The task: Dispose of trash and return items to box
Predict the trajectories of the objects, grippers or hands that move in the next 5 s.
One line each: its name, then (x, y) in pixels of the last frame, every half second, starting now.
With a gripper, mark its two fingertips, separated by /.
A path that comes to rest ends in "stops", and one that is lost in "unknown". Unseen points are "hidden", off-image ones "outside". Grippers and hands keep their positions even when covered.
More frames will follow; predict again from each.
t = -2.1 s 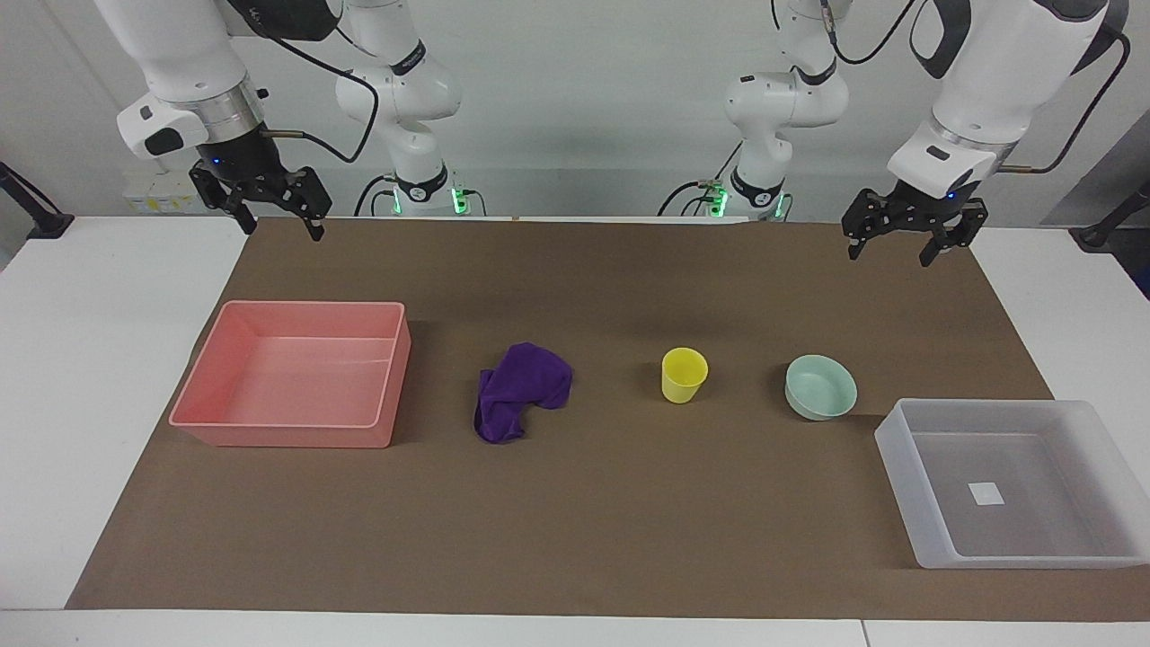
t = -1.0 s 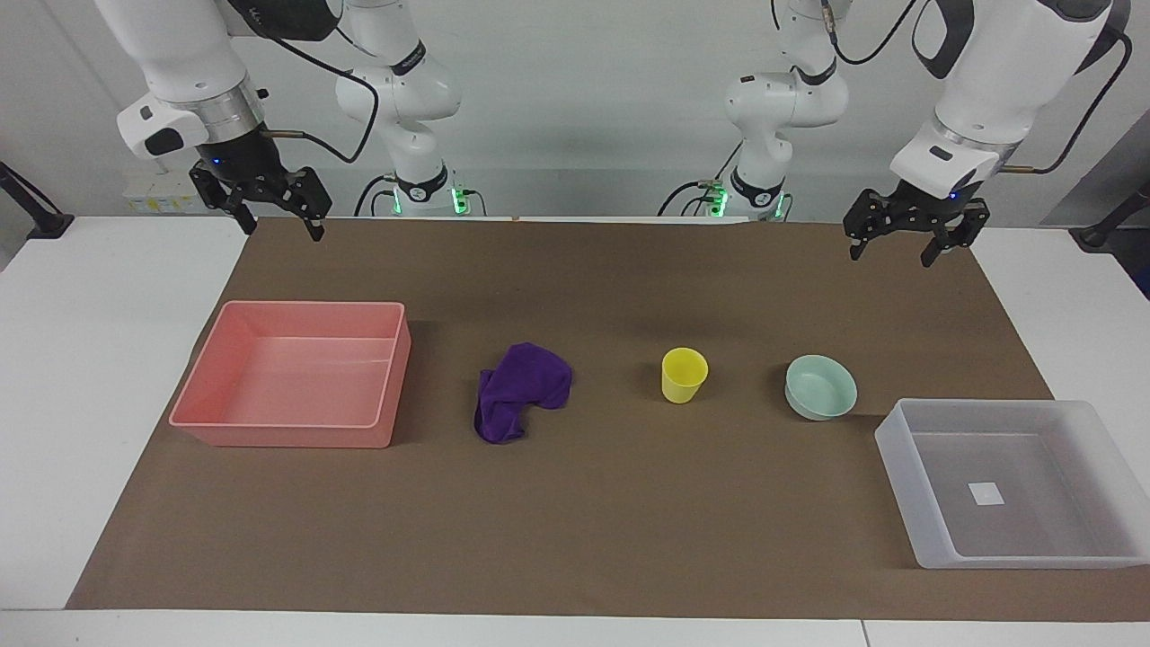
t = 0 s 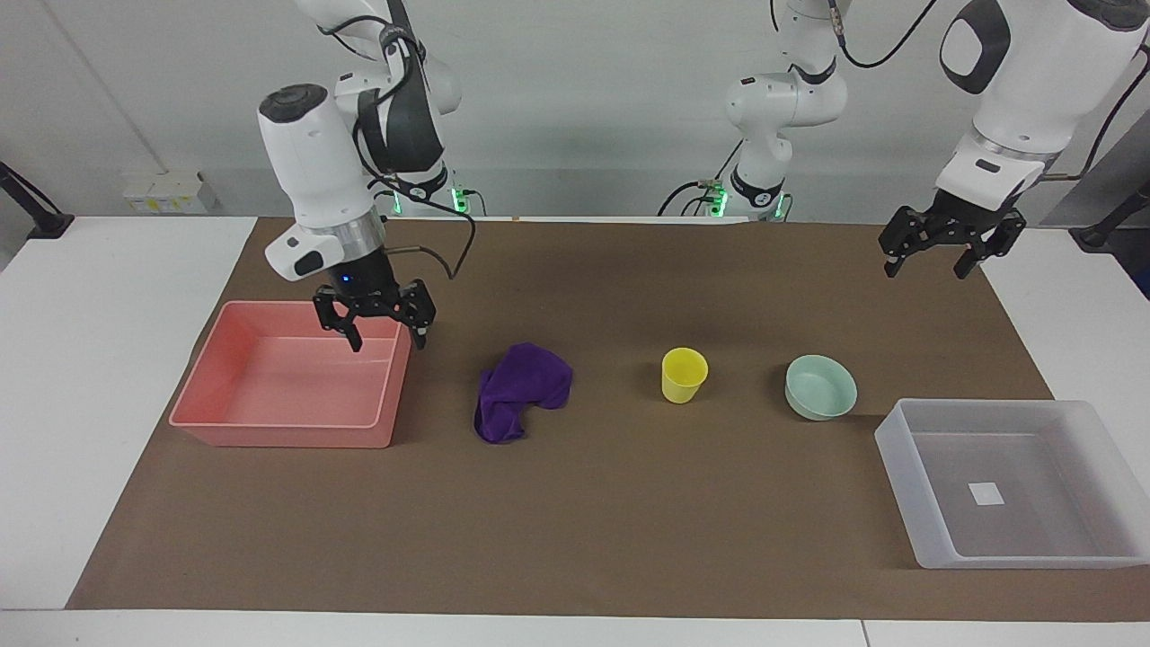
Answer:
purple cloth: (521, 388) (521, 388) (521, 388) (521, 388) (521, 389) (517, 389) (481, 341) (458, 324) (334, 314) (267, 330) (290, 349)
pale green bowl: (821, 386) (821, 386) (821, 386) (821, 386) (821, 386) (821, 386) (821, 386) (821, 386) (882, 390) (979, 431) (999, 470)
robot's left gripper: (891, 269)/(956, 270) (896, 295)/(960, 295) (915, 337)/(978, 340) (891, 370)/(949, 374) (868, 376)/(924, 381) (855, 376)/(909, 381) (827, 379)/(873, 383) (845, 386)/(849, 386) (921, 383)/(922, 383) (1007, 420)/(1009, 420) (1039, 476)/(1040, 476)
robot's right gripper: (355, 343)/(415, 341) (419, 389)/(474, 386) (474, 406)/(525, 401) (485, 400)/(533, 394) (496, 400)/(523, 397) (503, 384)/(506, 384) (459, 321)/(462, 321) (381, 293)/(385, 293) (280, 293)/(284, 293) (248, 321)/(252, 320) (274, 354)/(277, 354)

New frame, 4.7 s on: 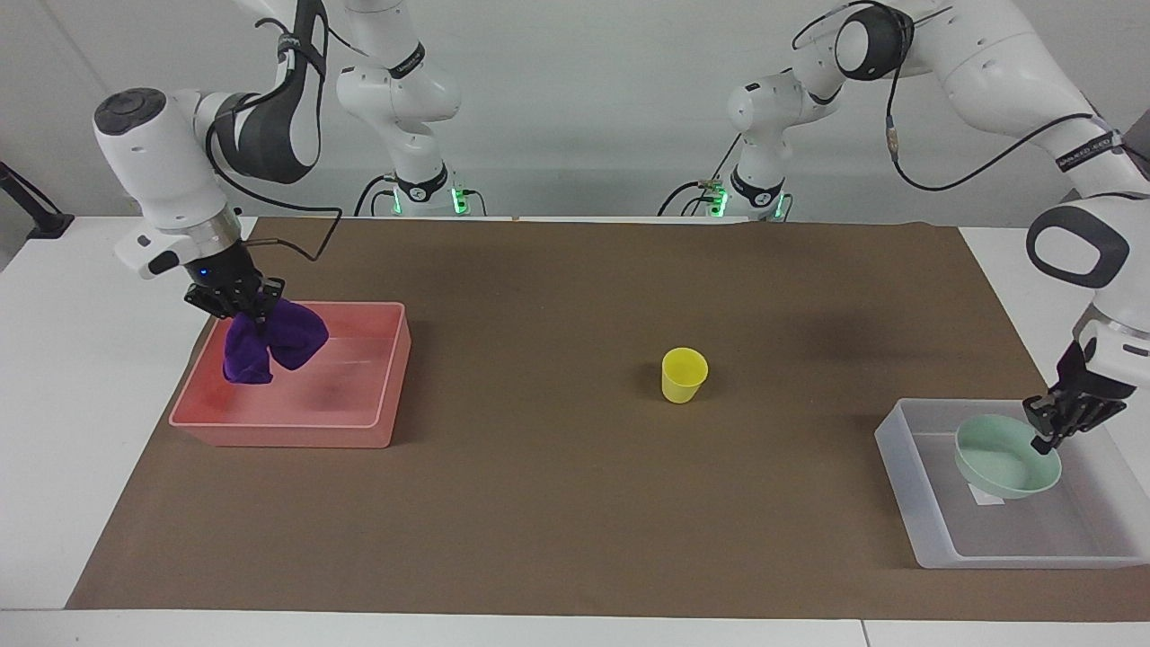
purple cloth: (273, 338) (300, 357) (316, 367) stops
pale green bowl: (1006, 457) (994, 478) (988, 485) stops
yellow cup: (683, 374) (683, 374) (683, 374) (683, 374) (683, 374) (683, 374) (683, 374) (703, 382) (801, 396) (933, 412) (1001, 440)
robot's left gripper: (1044, 455)/(1046, 454) (1032, 480)/(1033, 480) (1012, 477)/(1032, 474) (997, 447)/(1060, 444) (857, 396)/(919, 402) (717, 373)/(770, 380) (687, 372)/(716, 376) (703, 382)/(705, 382) (824, 397)/(826, 397) (981, 410)/(983, 410) (1034, 444)/(1036, 444)
robot's right gripper: (258, 335)/(261, 335) (286, 359)/(289, 359) (296, 369)/(313, 369) (292, 362)/(344, 361) (315, 348)/(368, 349) (282, 287)/(343, 288) (250, 250)/(312, 252) (240, 234)/(304, 236) (252, 226)/(319, 225) (238, 225)/(304, 226) (237, 227)/(301, 229)

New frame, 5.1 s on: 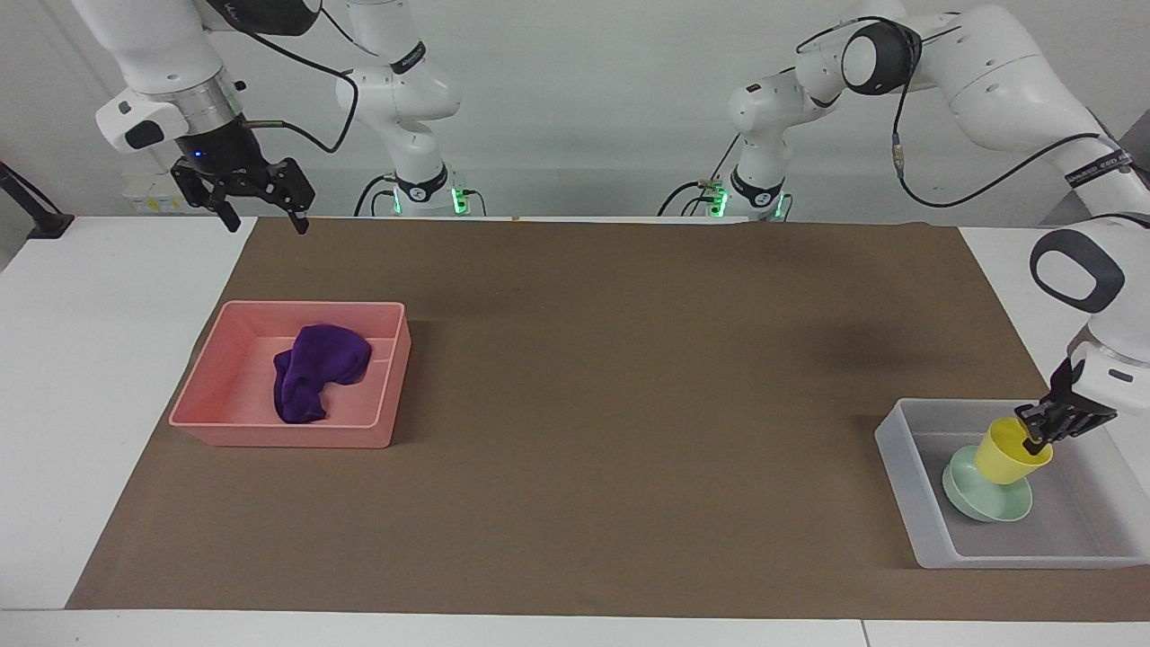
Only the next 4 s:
yellow cup: (1012, 451) (1003, 456) (994, 460) stops
robot's left gripper: (1032, 450)/(1034, 450) (1024, 455)/(1026, 455) (1016, 459)/(1018, 459) (998, 455)/(1020, 453) (983, 445)/(1034, 444) (897, 405)/(961, 410) (851, 364)/(915, 369) (870, 311)/(937, 315) (864, 281)/(929, 284)

